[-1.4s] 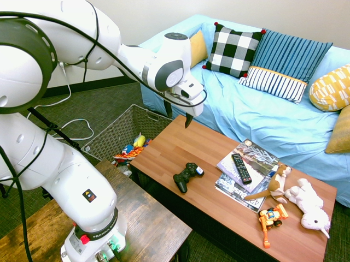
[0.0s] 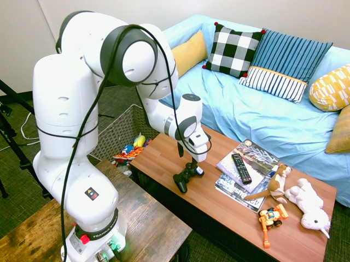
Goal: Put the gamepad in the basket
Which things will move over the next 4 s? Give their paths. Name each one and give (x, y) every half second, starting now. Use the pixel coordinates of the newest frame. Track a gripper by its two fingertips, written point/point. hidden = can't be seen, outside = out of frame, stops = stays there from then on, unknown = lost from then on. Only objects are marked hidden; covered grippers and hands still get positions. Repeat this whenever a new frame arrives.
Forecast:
black gamepad: (188, 175) (188, 175) (188, 175) (187, 174) (186, 163) (173, 133) (146, 114) (134, 125) (137, 141)
gripper: (192, 167)/(182, 156) (193, 178)/(185, 167) (192, 182)/(184, 170) (191, 180)/(183, 170) (192, 171)/(186, 163) (176, 124)/(168, 119) (151, 108)/(143, 106) (138, 126)/(131, 125) (143, 140)/(136, 140)

